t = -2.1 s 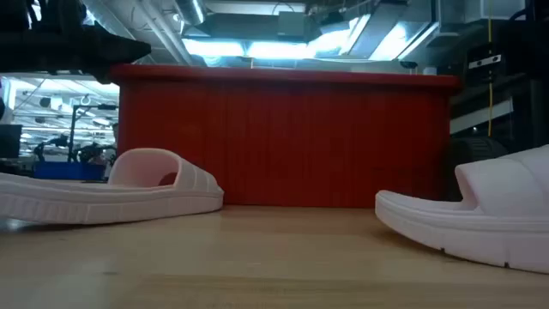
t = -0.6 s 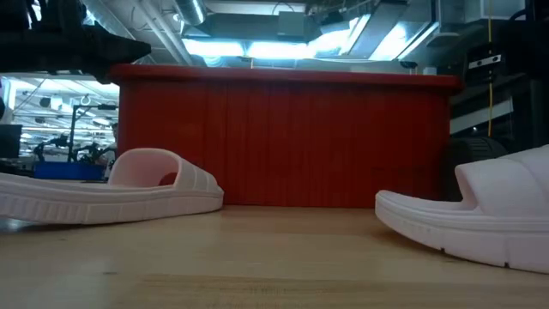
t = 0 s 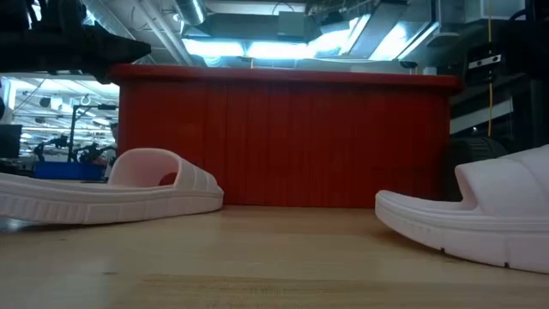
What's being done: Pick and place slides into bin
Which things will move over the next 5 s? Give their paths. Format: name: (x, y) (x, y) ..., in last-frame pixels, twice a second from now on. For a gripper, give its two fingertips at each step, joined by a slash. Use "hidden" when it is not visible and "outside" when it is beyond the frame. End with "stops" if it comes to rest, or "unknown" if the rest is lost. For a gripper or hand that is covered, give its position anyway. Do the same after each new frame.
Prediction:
robot's left gripper: (151, 50)/(151, 49) (151, 50)/(151, 49) (151, 50)/(151, 49) (151, 50)/(151, 49) (151, 50)/(151, 49) (151, 50)/(151, 49) (151, 50)/(151, 49) (151, 50)/(151, 49) (151, 50)/(151, 49) (148, 35)/(148, 34) (136, 25)/(136, 25)

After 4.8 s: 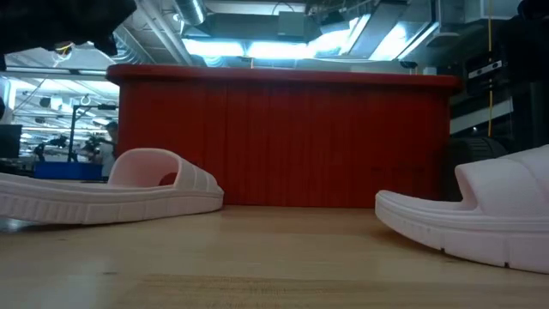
robot's left gripper: (135, 7)/(134, 7) (137, 28)/(136, 27) (131, 22)/(131, 22) (133, 25)/(132, 25) outside outside outside outside (112, 2)/outside outside (94, 0)/outside
robot's right gripper: (507, 23)/(505, 24) (507, 23)/(505, 24) (508, 19)/(505, 20) (479, 9)/(478, 11) outside outside outside (404, 3)/(403, 4) (404, 3)/(402, 4) (394, 13)/(393, 14) (387, 8)/(386, 9)

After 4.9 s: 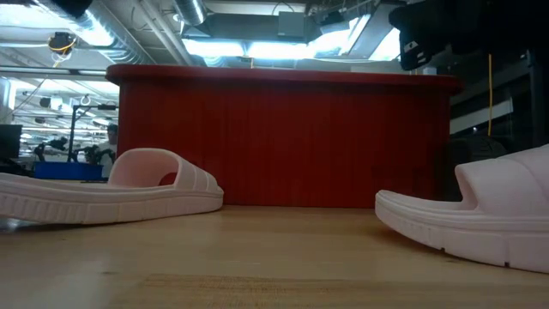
robot's right gripper: (389, 14)/(388, 15) outside outside (368, 26)/(367, 27) stops

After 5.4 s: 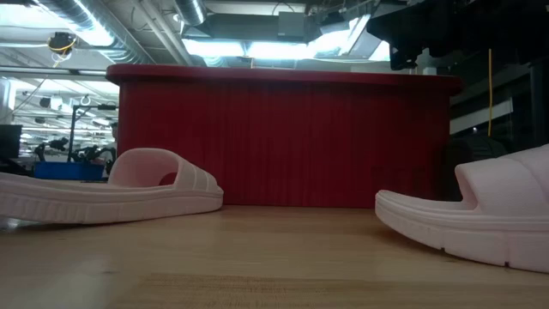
pink slide sandal: (99, 190) (99, 190) (106, 189) (113, 189) (118, 189) stops
black slide sandal: hidden hidden hidden hidden (67, 70) (189, 13) (225, 9) (219, 6) (214, 4) (208, 20) (219, 46)
robot's left gripper: outside outside outside outside outside outside outside outside outside (208, 4)/(208, 4) (218, 25)/(218, 25)
robot's right gripper: (365, 24)/(365, 25) (365, 24)/(365, 25) (365, 23)/(365, 24) (365, 22)/(365, 23) (365, 16)/(364, 17) outside outside outside outside outside outside

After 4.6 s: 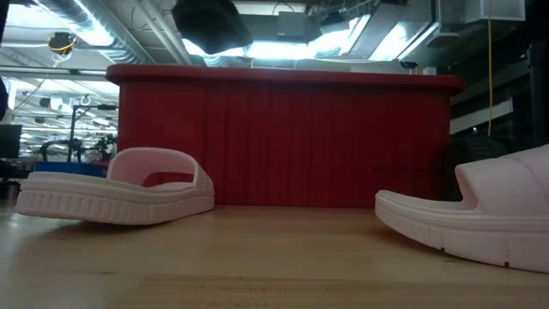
black slide sandal: (212, 22) (220, 52) hidden hidden hidden hidden hidden hidden hidden hidden hidden
robot's left gripper: (209, 6)/(209, 6) (217, 29)/(217, 29) (227, 57)/(227, 57) (226, 92)/(226, 93) (206, 110)/(206, 110) (206, 108)/(206, 108) (209, 112)/(209, 112) (199, 136)/(199, 136) (196, 145)/(196, 146) (198, 151)/(198, 151) (199, 151)/(199, 154)

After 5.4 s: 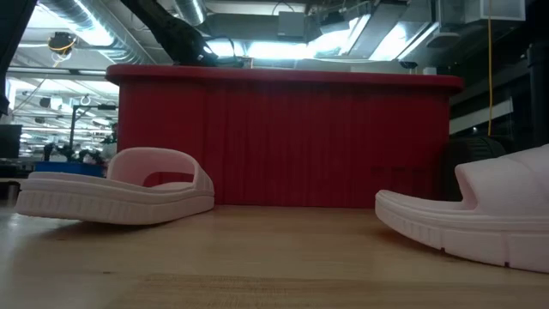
robot's left gripper: (197, 150)/(197, 157) (196, 150)/(195, 156) (192, 140)/(191, 145) (203, 115)/(201, 120) (200, 70)/(200, 73) (193, 57)/(194, 58) (195, 53)/(195, 53) (184, 22)/(184, 22) outside outside outside
robot's right gripper: outside outside outside outside outside outside outside outside outside outside (544, 21)/(544, 22)

